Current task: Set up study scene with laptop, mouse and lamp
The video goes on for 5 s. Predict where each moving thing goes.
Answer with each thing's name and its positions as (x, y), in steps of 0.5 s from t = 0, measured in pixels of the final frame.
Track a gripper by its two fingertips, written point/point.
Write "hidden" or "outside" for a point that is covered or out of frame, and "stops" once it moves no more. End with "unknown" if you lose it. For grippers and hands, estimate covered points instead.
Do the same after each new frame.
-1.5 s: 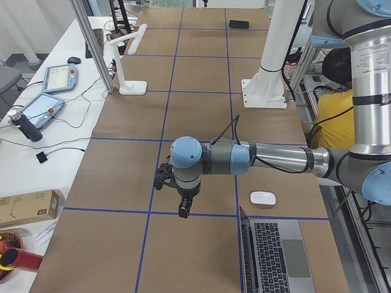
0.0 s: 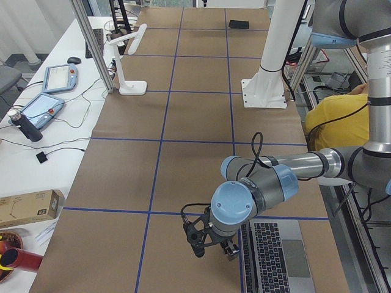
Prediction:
grey laptop: (272, 258) (272, 258) (272, 258) (272, 258) (272, 258) (255, 252) (230, 243) (207, 217) (187, 177) (166, 138) (175, 117)
robot's left gripper: (224, 251)/(212, 225) (254, 245)/(230, 229) (261, 244)/(237, 239) (262, 247)/(241, 245) (256, 247)/(250, 246) (245, 239)/(244, 239) (221, 216)/(219, 216) (183, 184)/(182, 184) (155, 136)/(153, 136) (149, 100)/(148, 100) (159, 82)/(159, 82)

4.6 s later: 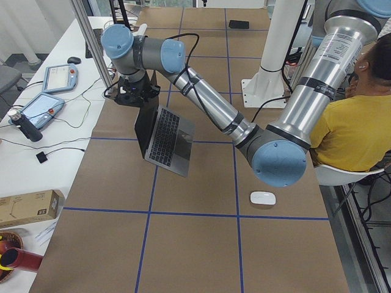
grey laptop: (164, 132) (176, 115) (183, 105) (183, 103) (180, 105) stops
robot's left gripper: (149, 96)/(148, 96) (161, 81)/(160, 81) (172, 76)/(171, 76) (166, 76)/(165, 76) (161, 83)/(161, 83) (163, 85)/(159, 85) (166, 79)/(151, 79) (165, 81)/(149, 76) (165, 103)/(152, 91) (162, 138)/(157, 121) (155, 178)/(156, 158)
robot's right gripper: (206, 8)/(204, 3) (206, 8)/(204, 3) (206, 8)/(204, 3) (206, 8)/(204, 3) (206, 8)/(204, 3) (206, 8)/(204, 3) (205, 8)/(203, 3) (203, 7)/(200, 2) (203, 7)/(200, 2) (204, 4)/outside (207, 1)/outside

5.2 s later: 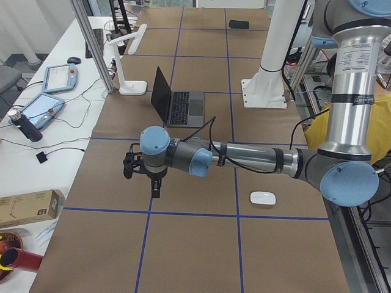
robot's left gripper: (157, 193)/(158, 172) (166, 208)/(167, 186) (174, 216)/(174, 193) (178, 221)/(178, 198) (181, 223)/(180, 201) (184, 224)/(183, 201) stops
robot's right gripper: (212, 2)/outside (218, 4)/(221, 0) (215, 5)/(223, 2) (218, 8)/(227, 6) (220, 10)/(230, 9) (224, 13)/(234, 11) (229, 18)/(237, 15) (229, 22)/(237, 17) stops

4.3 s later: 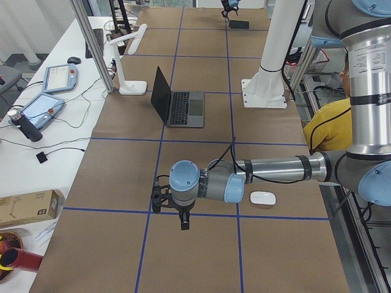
black mouse pad: (239, 24) (239, 24) (240, 24) (240, 24) (236, 25) (227, 27) (218, 29) (208, 33) (197, 37) (187, 42) (191, 55)
robot's right gripper: (230, 22)/(238, 17) (231, 22)/(239, 18) (232, 23)/(239, 18) (233, 22)/(236, 20) (232, 21)/(232, 21) (228, 20)/(228, 20) (218, 20)/(218, 20) (202, 19)/(202, 19) (189, 19)/(189, 19) (189, 31)/(189, 31) (202, 48)/(202, 48)

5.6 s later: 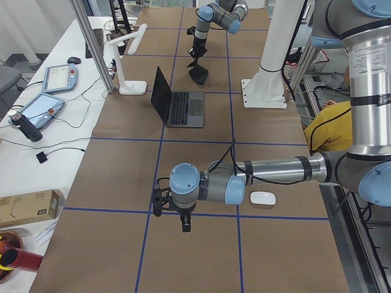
black mouse pad: (198, 74) (191, 76) (186, 78) stops
robot's left gripper: (186, 226)/(184, 203) (185, 225)/(184, 202) (185, 225)/(184, 202) (185, 225)/(184, 203) (185, 225)/(183, 203) (181, 219)/(180, 197) (177, 210)/(178, 188) (181, 201)/(183, 179) (192, 183)/(195, 162) (217, 199)/(219, 179) (238, 207)/(239, 188)
robot's right gripper: (197, 63)/(197, 63) (182, 70)/(182, 70) (175, 75)/(175, 75) (174, 77)/(175, 77) (171, 77)/(178, 76) (170, 70)/(181, 67) (174, 59)/(181, 54) (179, 42)/(183, 36) (188, 28)/(189, 22) (197, 18)/(197, 12) (209, 12)/(208, 6)

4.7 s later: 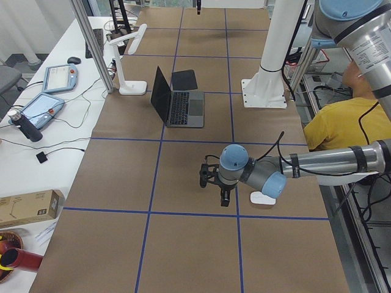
white computer mouse: (263, 198) (263, 198) (263, 198) (263, 198) (263, 198) (263, 198) (263, 198) (263, 199) (261, 189) (258, 174) (255, 161)
robot's left gripper: (227, 203)/(227, 183) (244, 209)/(244, 189) (248, 208)/(247, 189) (252, 202)/(252, 185) (258, 205)/(259, 188) (261, 208)/(261, 191) (262, 207)/(263, 190) (265, 208)/(265, 192) (265, 204)/(265, 193) (265, 185)/(266, 174) (257, 165)/(257, 154)
robot's right gripper: (201, 15)/(201, 10) (214, 10)/(212, 5) (219, 8)/(218, 3) stops

